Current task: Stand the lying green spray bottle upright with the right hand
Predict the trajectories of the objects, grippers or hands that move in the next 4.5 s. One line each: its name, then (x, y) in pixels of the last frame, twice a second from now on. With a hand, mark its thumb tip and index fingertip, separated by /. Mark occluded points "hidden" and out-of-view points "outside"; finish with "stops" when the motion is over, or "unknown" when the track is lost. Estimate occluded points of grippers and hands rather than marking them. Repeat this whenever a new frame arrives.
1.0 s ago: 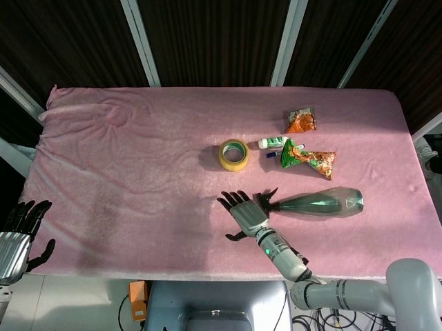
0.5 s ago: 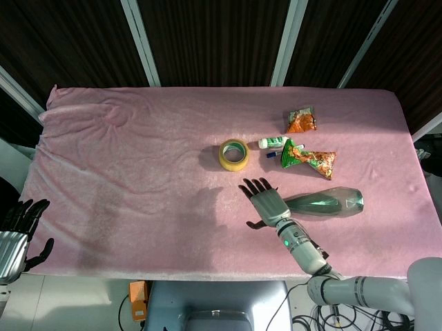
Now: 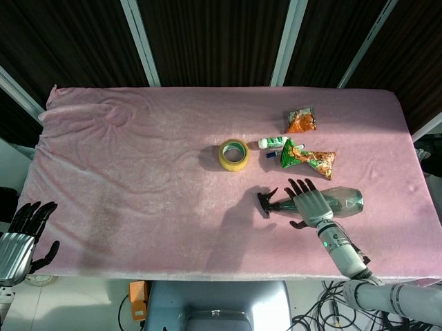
green spray bottle: (318, 202) (318, 202) (310, 207) (274, 195) (267, 196) (272, 198) (275, 197) (277, 196) (274, 198) (274, 199)
right robot hand: (290, 222)/(285, 188) (289, 218)/(290, 177) (279, 206)/(286, 173) (257, 192)/(265, 178) (256, 193)/(263, 181) (264, 198)/(267, 183) (270, 202)/(273, 174) (280, 217)/(291, 172) (317, 237)/(329, 190) (346, 248)/(362, 202)

